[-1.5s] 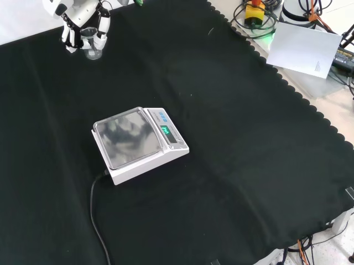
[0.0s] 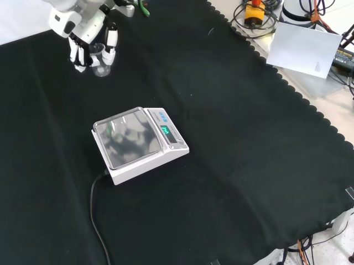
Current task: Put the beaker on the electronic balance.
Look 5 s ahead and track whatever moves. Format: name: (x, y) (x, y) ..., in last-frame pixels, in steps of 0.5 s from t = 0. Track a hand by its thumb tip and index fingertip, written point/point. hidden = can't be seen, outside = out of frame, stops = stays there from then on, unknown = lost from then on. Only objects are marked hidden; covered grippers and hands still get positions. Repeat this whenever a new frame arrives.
clear glass beaker: (100, 60) (106, 77) (108, 94) (107, 104) (114, 113) (122, 114) (124, 116) stops
white five-fingered robot hand: (107, 63)/(97, 64) (114, 79)/(104, 81) (117, 95)/(107, 97) (116, 105)/(107, 108) (122, 114)/(113, 118) (129, 115)/(120, 118) (131, 117)/(122, 121) (131, 120)/(122, 124) (138, 120)/(125, 128) (144, 118)/(124, 129) (143, 110)/(100, 133)

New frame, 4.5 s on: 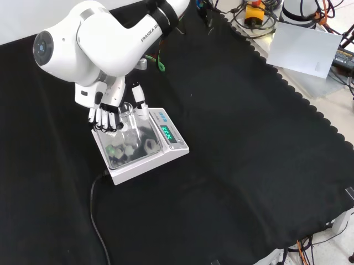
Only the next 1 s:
white five-fingered robot hand: (144, 118)/(124, 129) (143, 110)/(100, 133) (128, 92)/(107, 102)

